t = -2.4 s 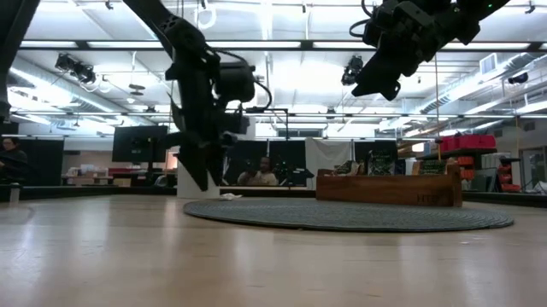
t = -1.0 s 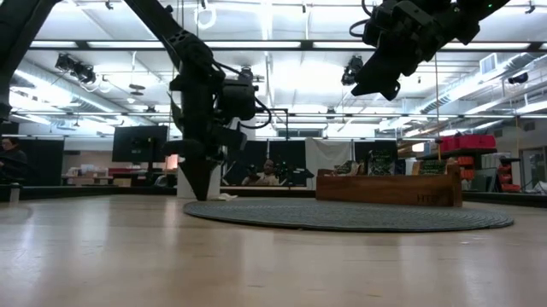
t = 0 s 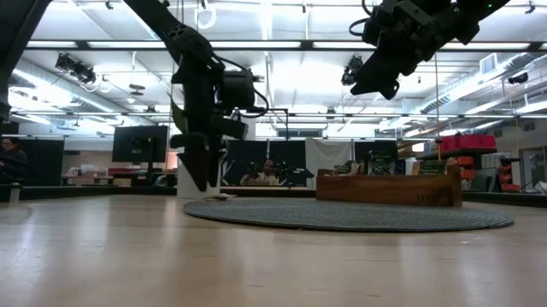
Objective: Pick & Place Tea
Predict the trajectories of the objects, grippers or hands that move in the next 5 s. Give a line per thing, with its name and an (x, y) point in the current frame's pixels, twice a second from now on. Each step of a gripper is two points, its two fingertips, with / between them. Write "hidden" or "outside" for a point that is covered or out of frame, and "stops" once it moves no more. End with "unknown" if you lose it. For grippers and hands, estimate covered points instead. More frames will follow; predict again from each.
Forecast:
orange tea packet: (217, 197) (217, 197) (215, 197) (218, 188) (233, 142) (258, 87) (272, 70) (273, 69) (275, 66) (280, 67) (300, 81)
robot's left gripper: (214, 187)/(203, 191) (213, 198)/(201, 203) (203, 208)/(194, 209) (198, 209)/(197, 209) (200, 168)/(200, 168) (255, 90)/(255, 90) (267, 70)/(267, 70) (270, 67)/(270, 67) (273, 63)/(273, 63) (275, 61)/(275, 61) (272, 67)/(273, 56)
robot's right gripper: (355, 80)/(352, 92) (355, 80)/(352, 93) (355, 80)/(352, 93) (355, 80)/(352, 93) (355, 79)/(352, 91) (345, 42)/(336, 45) (318, 41)/(310, 40) (298, 54)/(292, 52) (292, 57)/(287, 54) (289, 58)/(288, 57) (290, 64)/(290, 64)

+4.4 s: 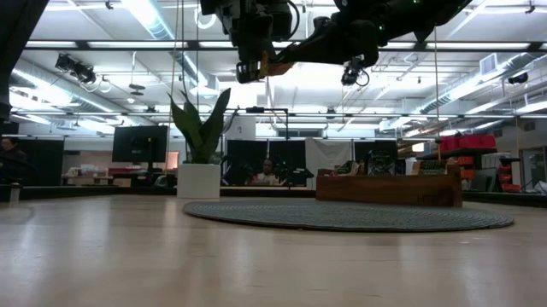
orange tea packet: (276, 64) (296, 78) (316, 92) (362, 105) (404, 123) (417, 140) (419, 147) (421, 128) (420, 96) (406, 33) hidden
robot's left gripper: (274, 61)/(274, 61) (275, 65)/(275, 58) (254, 73)/(256, 62) (256, 70)/(259, 64) (260, 70)/(264, 66) (267, 68)/(270, 64) (270, 66)/(273, 63) (274, 65)/(278, 61) (301, 46)/(304, 40) (335, 18)/outside outside
robot's right gripper: (290, 58)/(288, 57) (289, 63)/(289, 63) (303, 74)/(303, 74) (367, 97)/(367, 97) (415, 108)/(415, 108) (416, 121)/(416, 121) (424, 133)/(424, 133) (424, 113)/(424, 113) (422, 83)/(422, 83) (413, 27)/(413, 27) outside

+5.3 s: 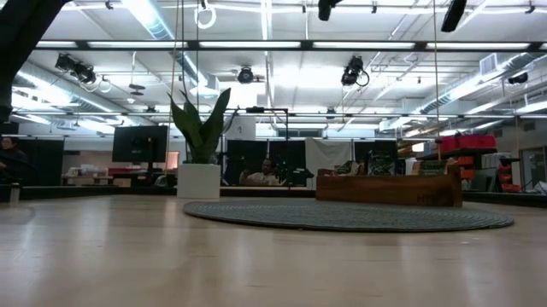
orange tea packet: hidden hidden hidden hidden (377, 8) (376, 14) (374, 20) (395, 69) (417, 133) (425, 164) (425, 174)
robot's left gripper: outside outside outside outside (371, 6)/(371, 6) (373, 2)/(373, 2) (369, 15)/(369, 13) (343, 45)/(344, 42) (332, 51)/(333, 48) stops
robot's right gripper: outside outside outside outside outside outside/(371, 17) (373, 4)/(373, 5) (389, 43)/(389, 43) (413, 128)/(413, 128) (418, 157)/(418, 157) (414, 162)/(414, 163)

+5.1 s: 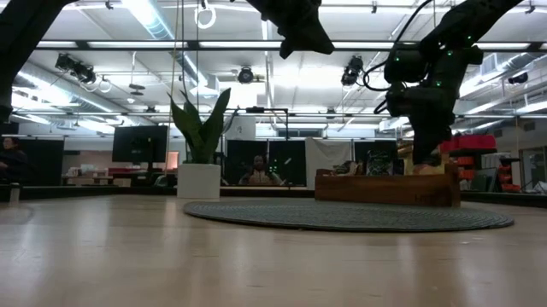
robot's left gripper: (332, 51)/(333, 49) (330, 54)/(331, 53) (370, 38)/(371, 38) (301, 1)/(301, 1) outside outside (149, 8)/(148, 8) (146, 48)/(146, 48) (146, 86)/(146, 86) (146, 79)/(145, 76) (146, 78)/(145, 75)
robot's right gripper: (414, 162)/(415, 163) (412, 122)/(414, 130) (438, 81)/(438, 86) (432, 78)/(431, 78) (424, 84)/(424, 84) (419, 92)/(419, 93) (418, 91)/(418, 92) (422, 92)/(422, 92) (424, 87)/(424, 88) (421, 54)/(421, 54) (420, 18)/(420, 18)

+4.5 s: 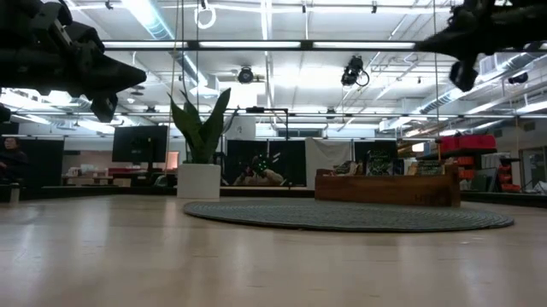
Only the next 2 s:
robot's right gripper: (421, 54)/(421, 54) (420, 18)/(420, 18) (444, 7)/(444, 7) (436, 43)/(436, 43) unknown

